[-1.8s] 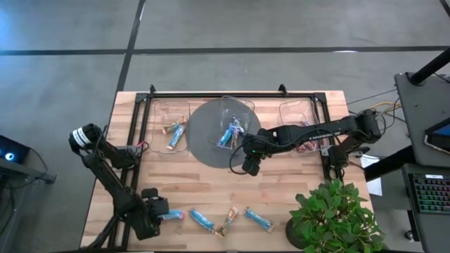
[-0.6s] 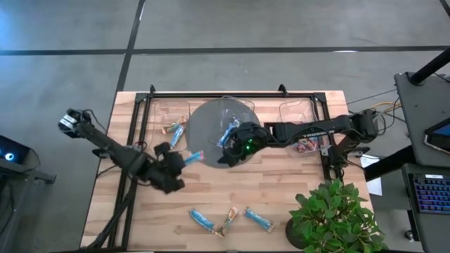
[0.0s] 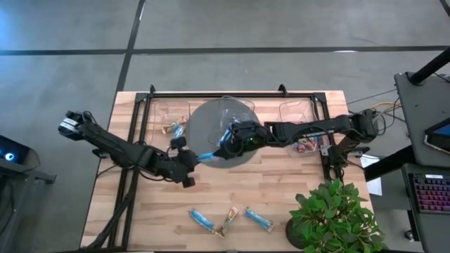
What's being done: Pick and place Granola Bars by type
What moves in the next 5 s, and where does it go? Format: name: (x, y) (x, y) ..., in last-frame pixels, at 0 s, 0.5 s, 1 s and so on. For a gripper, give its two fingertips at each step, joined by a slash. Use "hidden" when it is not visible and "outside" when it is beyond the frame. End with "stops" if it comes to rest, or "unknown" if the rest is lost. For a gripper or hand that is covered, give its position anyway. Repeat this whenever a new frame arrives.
blue granola bar with pink end: (205, 157) (210, 155) (210, 154) (212, 152) (223, 142) (266, 120) (309, 131) stops
clear plastic container: (170, 127) (170, 127) (170, 127) (170, 127) (170, 127) (170, 127) (171, 128) (173, 131) (174, 131) (175, 131) (176, 135)
gold and green granola bar: (174, 125) (174, 125) (174, 125) (174, 125) (174, 125) (174, 125) (175, 126) (177, 129) (177, 129) (178, 130) (181, 134)
blue granola bar: (176, 136) (176, 136) (176, 136) (176, 136) (176, 136) (176, 136) (176, 137) (178, 139) (179, 139) (180, 140) (182, 144)
robot's left gripper: (201, 158)/(202, 160) (208, 155)/(209, 157) (209, 155)/(210, 157) (211, 154)/(212, 157) (202, 147)/(206, 155) (182, 144)/(187, 151) (183, 152)/(188, 159) (183, 154)/(188, 160) (185, 153)/(189, 160) (186, 153)/(191, 159) (191, 159)/(193, 167)
robot's right gripper: (214, 154)/(222, 152) (211, 156)/(218, 155) (214, 156)/(219, 155) (215, 155)/(218, 154) (218, 148)/(220, 148) (261, 116)/(265, 114) (291, 120)/(294, 120) (297, 126)/(300, 125) (301, 124)/(305, 122) (294, 124)/(305, 120) (272, 148)/(279, 140)

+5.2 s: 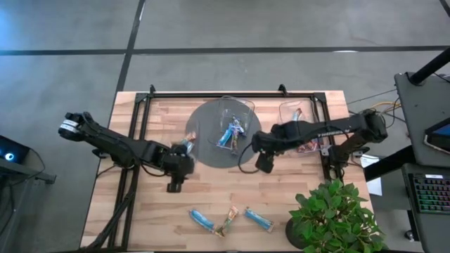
blue and gold granola bar: (202, 221) (202, 221) (202, 221) (202, 221) (202, 221) (202, 221) (202, 221) (202, 217) (201, 203) (187, 161) (173, 124)
clear plastic container: (179, 143) (181, 146) (180, 146) (181, 136) (181, 129) stops
gold and green granola bar: (185, 141) (185, 141) (184, 142) (185, 136) (186, 131) stops
robot's left gripper: (190, 169)/(189, 178) (186, 153)/(187, 162) (181, 189)/(180, 197) (188, 159)/(190, 167) (186, 188)/(184, 197) (198, 206)/(195, 215) (201, 214)/(197, 223) (199, 212)/(196, 220) (197, 209)/(196, 211) (183, 156)/(184, 157) (176, 129)/(177, 129)
robot's right gripper: (262, 156)/(266, 147) (257, 157)/(262, 148) (258, 153)/(263, 144) (257, 153)/(262, 145) (257, 156)/(262, 147) (257, 155)/(262, 147) (257, 156)/(263, 147) (258, 156)/(264, 148) (260, 158)/(265, 149) (256, 152)/(262, 144) (253, 150)/(259, 142)

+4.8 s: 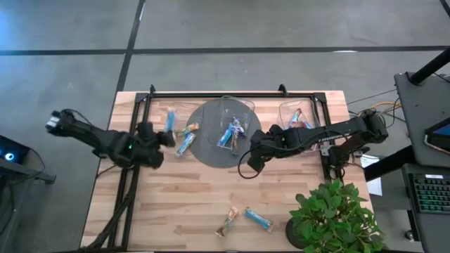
blue and gold granola bar: (169, 123) (179, 125) (186, 122) stops
blue granola bar: (259, 219) (259, 219) (259, 219) (259, 219) (259, 219) (259, 219) (258, 219) (260, 214) (247, 169) (234, 138) (227, 129)
robot's left gripper: (170, 132)/(171, 132) (180, 129)/(183, 129) (188, 124)/(192, 126) (190, 125)/(193, 128) (191, 132)/(194, 134) (193, 141)/(196, 145) (193, 148)/(196, 152) (193, 149)/(196, 153) (190, 154)/(193, 159) (197, 149)/(199, 153) (206, 144)/(208, 149)
robot's right gripper: (253, 152)/(259, 143) (253, 150)/(259, 143) (254, 159)/(259, 151) (259, 182)/(262, 173) (259, 210)/(260, 200) (252, 217)/(255, 208) (250, 215)/(254, 206) (250, 209)/(253, 205) (237, 168)/(239, 167) (225, 127)/(226, 126) (221, 126)/(222, 125)

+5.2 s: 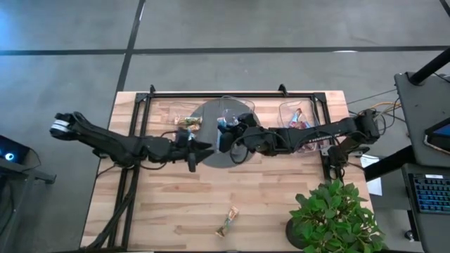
blue granola bar: (226, 129) (221, 133) (221, 134) (221, 134) (221, 134) (221, 135) (221, 136) (220, 136) (219, 136) stops
robot's left gripper: (211, 144)/(213, 149) (221, 147)/(223, 152) (213, 142)/(218, 147) (216, 142)/(220, 148) (218, 142)/(221, 149) (210, 138)/(214, 146) (218, 140)/(221, 148) (218, 142)/(221, 149) (219, 141)/(222, 148) (224, 143)/(226, 149) (225, 144)/(226, 147)
robot's right gripper: (220, 126)/(221, 126) (215, 130)/(216, 130) (216, 131)/(217, 130) (216, 131)/(217, 131) (216, 132)/(217, 131) (215, 133)/(216, 133) (217, 133)/(218, 132) (216, 132)/(217, 131) (215, 135)/(216, 134) stops

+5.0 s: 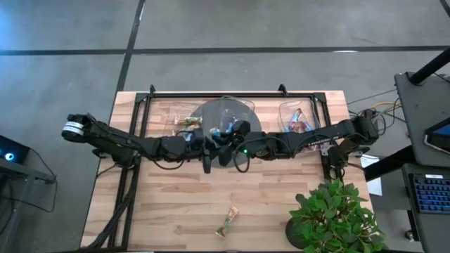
blue granola bar: (217, 138) (200, 132) (180, 121) (186, 126) (191, 131) stops
gold and green granola bar: (227, 221) (227, 221) (227, 221) (227, 221) (227, 221) (227, 221) (227, 221) (227, 221) (225, 217) (208, 198) (202, 165)
robot's left gripper: (225, 144)/(226, 147) (207, 136)/(208, 137) (180, 126)/(183, 127) (185, 131)/(190, 135) (191, 168)/(192, 175) (192, 174)/(194, 181) (191, 176)/(193, 183) (191, 176)/(193, 183) (191, 177)/(192, 184) (191, 176)/(192, 183) (187, 149)/(190, 150)
robot's right gripper: (214, 136)/(215, 135) (216, 136)/(221, 131) (219, 135)/(225, 130) (220, 151)/(225, 144) (237, 190)/(236, 181) (235, 209)/(231, 198) (235, 219)/(227, 206) (233, 219)/(226, 207) (233, 218)/(229, 209) (217, 200)/(217, 196) (211, 168)/(212, 164)

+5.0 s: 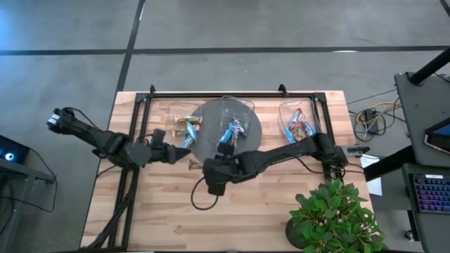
gold and green granola bar: (202, 165) (203, 155) (202, 155) (202, 155) (201, 155) (193, 145) (182, 129) stops
robot's left gripper: (187, 149)/(190, 150) (189, 152)/(193, 152) (192, 152)/(197, 153) (194, 151)/(197, 152) (194, 150)/(196, 151) (190, 148)/(192, 148) (171, 122)/(173, 123) (178, 126)/(181, 128) (181, 130)/(186, 136) (172, 123)/(178, 128) (192, 145)/(193, 151)
robot's right gripper: (211, 168)/(212, 164) (208, 158)/(210, 154) (207, 157)/(209, 153) (207, 157)/(208, 153) (208, 157)/(209, 153) (210, 158)/(214, 148) (216, 147)/(223, 134) (216, 147)/(224, 135) (217, 150)/(225, 137) (211, 144)/(218, 130) (208, 167)/(210, 152)

